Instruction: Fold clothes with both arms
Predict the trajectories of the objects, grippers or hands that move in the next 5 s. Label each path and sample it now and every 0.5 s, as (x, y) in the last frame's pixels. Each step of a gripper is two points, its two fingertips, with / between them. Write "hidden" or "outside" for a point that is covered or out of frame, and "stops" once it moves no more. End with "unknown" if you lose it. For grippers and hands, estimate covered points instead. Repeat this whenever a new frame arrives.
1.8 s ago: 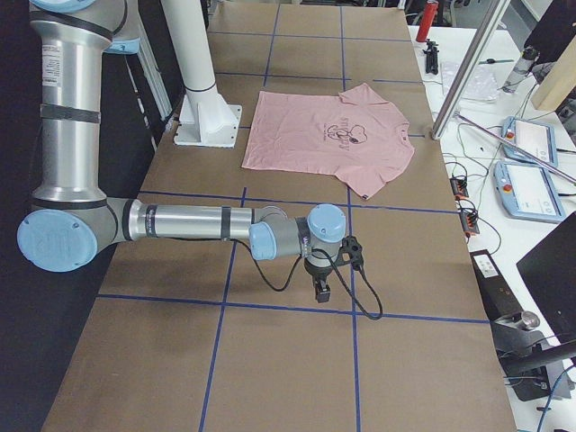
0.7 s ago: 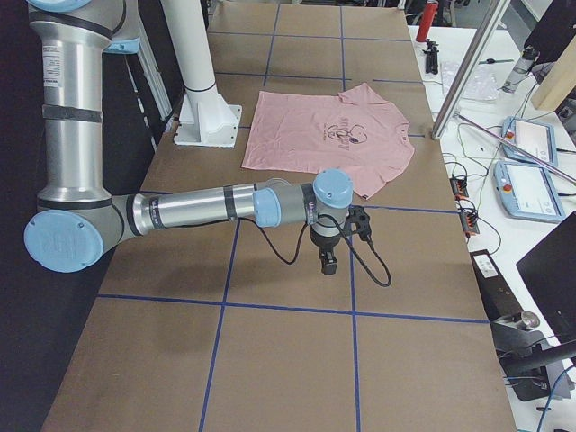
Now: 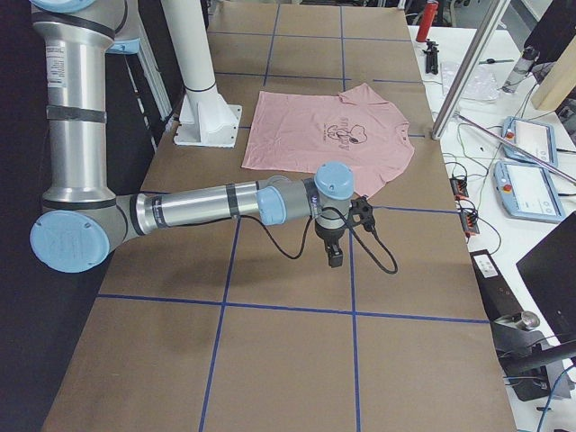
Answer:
robot's right gripper: (324, 235)/(333, 263) (346, 208)/(350, 232) (375, 183)/(373, 201) (377, 184)/(374, 199) (374, 187)/(371, 201) (372, 190)/(370, 201) (372, 194)/(371, 198) (371, 195)/(371, 195) (372, 181)/(372, 181) (370, 159)/(370, 159) (379, 152)/(379, 152)

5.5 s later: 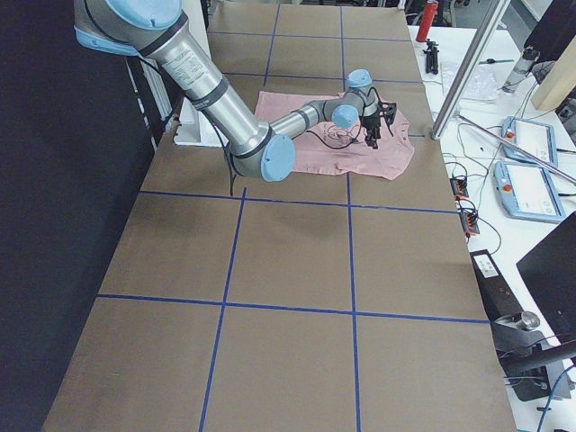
robot's left gripper: (330, 2)/(322, 7) (348, 37)/(344, 44) (365, 67)/(363, 75) (366, 79)/(364, 85) (365, 82)/(363, 87) (366, 86)/(366, 86) (364, 94)/(364, 94) (366, 105)/(366, 105) (370, 106)/(370, 106) (368, 100)/(370, 103) (339, 91)/(340, 92)
robot's right gripper: (378, 138)/(375, 148) (350, 124)/(346, 143) (338, 122)/(334, 143) (336, 125)/(331, 145) (336, 126)/(332, 146) (336, 127)/(333, 147) (336, 128)/(332, 148) (336, 129)/(332, 149) (336, 128)/(332, 148) (335, 126)/(332, 146) (309, 130)/(303, 148)

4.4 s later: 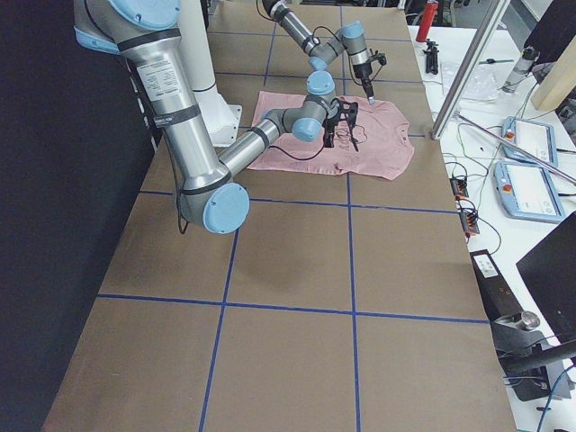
robot's left gripper: (371, 102)/(372, 104) (343, 92)/(344, 93) (333, 89)/(334, 90) (332, 89)/(334, 91) (333, 90)/(334, 91) (332, 90)/(333, 91) (331, 91)/(333, 92) (315, 89)/(319, 91) (277, 89)/(282, 94) (265, 91)/(270, 97) (263, 91)/(268, 97)
robot's right gripper: (336, 126)/(332, 146) (316, 128)/(310, 148) (279, 135)/(271, 149) (257, 146)/(247, 158) (253, 156)/(243, 168) (251, 159)/(242, 169) (247, 164)/(247, 164) (247, 158)/(247, 159) (245, 156)/(245, 156) stops

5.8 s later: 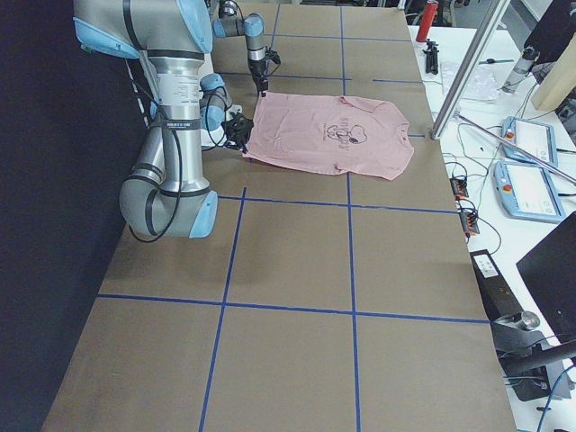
pink printed T-shirt: (328, 134) (328, 134) (329, 134) (330, 134) (331, 133) (341, 131) (348, 131) (354, 132) stops
robot's left gripper: (260, 92)/(265, 97) (262, 95)/(262, 95) (258, 89)/(259, 89) (249, 76)/(250, 76) (286, 78)/(286, 78) (326, 68)/(326, 68) (349, 61)/(349, 61) (369, 75)/(369, 75) (374, 87)/(374, 87) (372, 92)/(373, 93) (366, 92)/(368, 93)
robot's right gripper: (246, 153)/(246, 153) (246, 153)/(246, 153) (246, 150)/(246, 150) (243, 143)/(242, 144) (289, 136)/(289, 136) (333, 141)/(333, 142) (360, 145)/(360, 146) (386, 159)/(386, 159) (388, 165)/(388, 166) (389, 166)/(388, 167) (385, 155)/(379, 162)

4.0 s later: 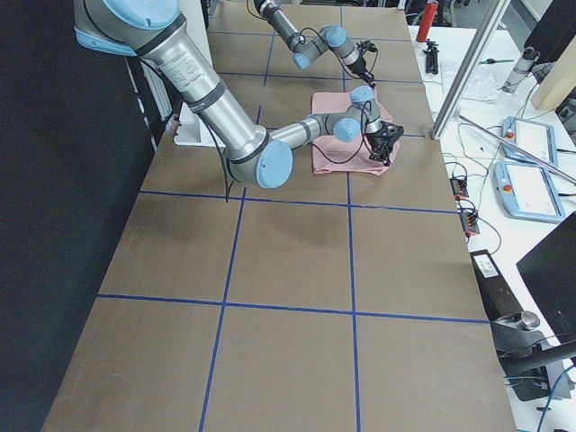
pink printed T-shirt: (354, 133) (354, 134) (354, 134) (354, 134) (354, 134) (354, 134) (354, 133) (345, 136) (323, 144) (302, 151) (283, 154)
robot's left gripper: (374, 87)/(374, 87) (372, 92)/(373, 93) (366, 92)/(368, 93) (359, 91)/(363, 92) (359, 91)/(363, 92) (359, 91)/(363, 92) (359, 91)/(363, 92) (359, 91)/(363, 92) (359, 90)/(363, 91) (360, 89)/(364, 89) (357, 84)/(362, 83)
robot's right gripper: (388, 165)/(388, 166) (389, 166)/(388, 167) (385, 155)/(379, 162) (345, 152)/(333, 169) (326, 159)/(312, 174) (324, 161)/(312, 175) (324, 162)/(314, 173) (320, 165)/(319, 166) (297, 152)/(297, 153) (241, 146)/(241, 146) (218, 151)/(215, 153)

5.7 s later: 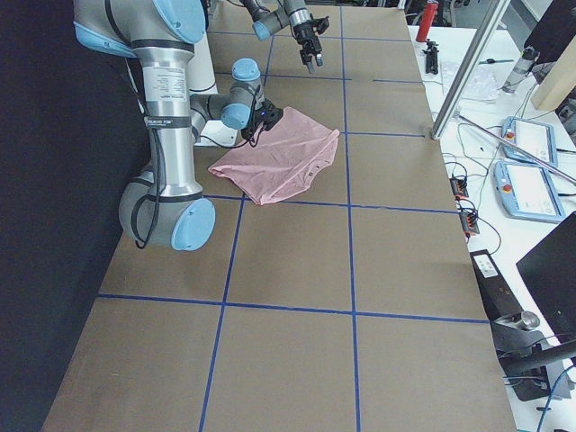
pink printed T-shirt: (279, 155) (279, 155) (279, 155) (279, 155) (279, 155) (282, 152) (293, 145) (314, 134) (330, 130) (338, 129) (338, 129)
robot's left gripper: (312, 74)/(319, 67) (287, 91)/(295, 94) (288, 102)/(294, 108) (286, 106)/(291, 111) (285, 108)/(288, 112) (287, 109)/(287, 109) (310, 98)/(310, 98) (358, 96)/(358, 96) (387, 92)/(390, 94) (373, 83)/(377, 84) (370, 82)/(375, 83)
robot's right gripper: (270, 125)/(255, 140) (296, 110)/(281, 127) (301, 111)/(286, 128) (301, 114)/(287, 130) (301, 114)/(287, 130) (302, 115)/(287, 131) (302, 114)/(287, 131) (303, 114)/(288, 130) (303, 112)/(288, 129) (305, 111)/(291, 126) (300, 123)/(286, 134)

